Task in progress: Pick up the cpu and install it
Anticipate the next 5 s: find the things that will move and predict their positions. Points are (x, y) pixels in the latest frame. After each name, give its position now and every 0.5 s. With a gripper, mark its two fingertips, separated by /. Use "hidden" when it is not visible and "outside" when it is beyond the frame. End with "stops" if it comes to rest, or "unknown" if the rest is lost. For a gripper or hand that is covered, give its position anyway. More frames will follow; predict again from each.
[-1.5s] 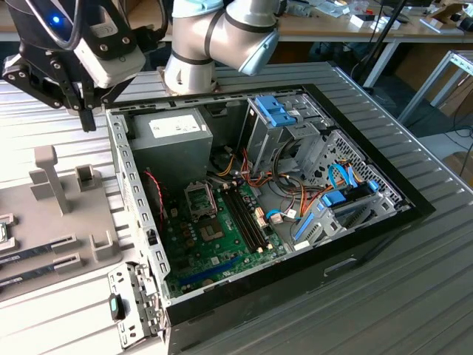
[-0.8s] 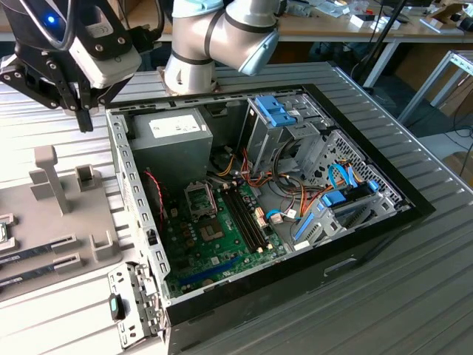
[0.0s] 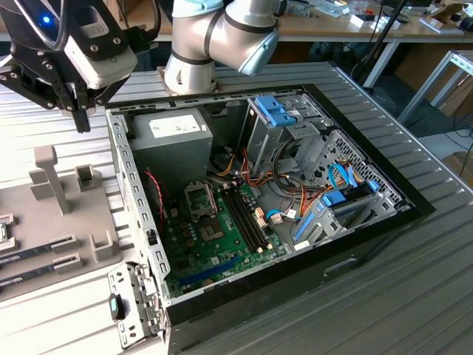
gripper: (84, 129)/(84, 129) (81, 129)/(81, 129) (80, 129)/(79, 129) (78, 130)/(77, 130) (76, 130)/(76, 130) (75, 130)/(74, 130) (74, 131)/(73, 131) (73, 131)/(72, 131) stops

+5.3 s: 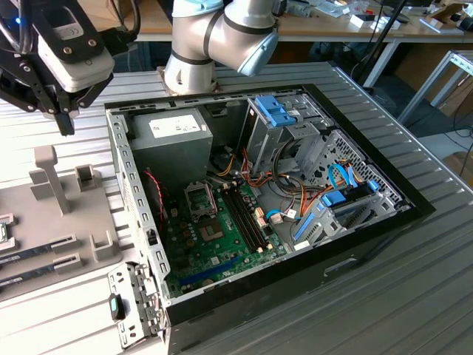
gripper: (69, 132)/(68, 132) (67, 132)/(67, 132) (66, 132)/(66, 132) (65, 132)/(64, 132) (63, 133)/(63, 133) (61, 133)/(61, 133) (59, 133)/(59, 133) (57, 134)/(57, 134) (55, 134)/(54, 135) (51, 135)/(50, 135) (48, 136)/(47, 136)

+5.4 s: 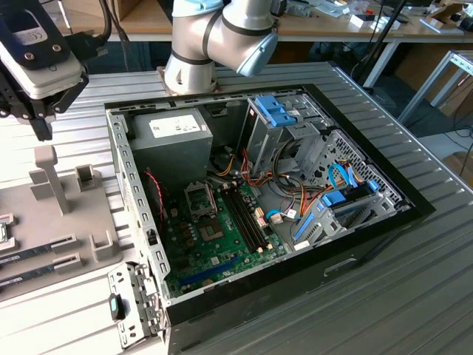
gripper: (46, 137)/(46, 137) (45, 138)/(44, 138) (44, 138)/(43, 138) (43, 139)/(42, 139) (42, 139)/(41, 139) (41, 140)/(40, 140) (40, 141)/(39, 141) (39, 141)/(38, 141) (38, 142)/(37, 142) stops

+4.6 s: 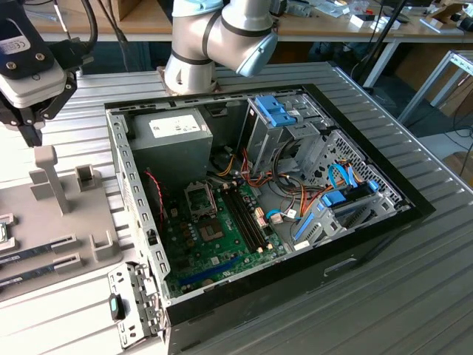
gripper: (36, 143)/(36, 143) (35, 143)/(34, 143) (34, 144)/(33, 144) (33, 144)/(32, 144) (32, 145)/(31, 145) (31, 146)/(30, 146) (26, 147)/(26, 147) (21, 149)/(21, 149) (19, 152)/(19, 152) (19, 156)/(18, 156) (14, 158)/(13, 158)

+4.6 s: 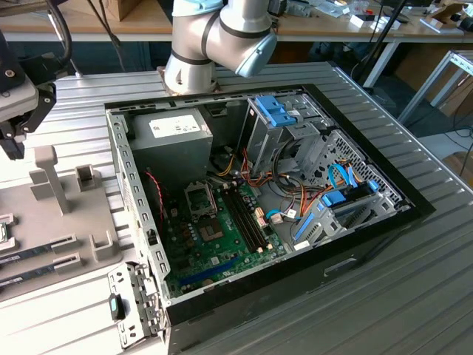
gripper: (18, 156)/(18, 156) (12, 159)/(11, 159) (9, 161)/(8, 161) (1, 163)/(0, 163) outside outside outside outside stops

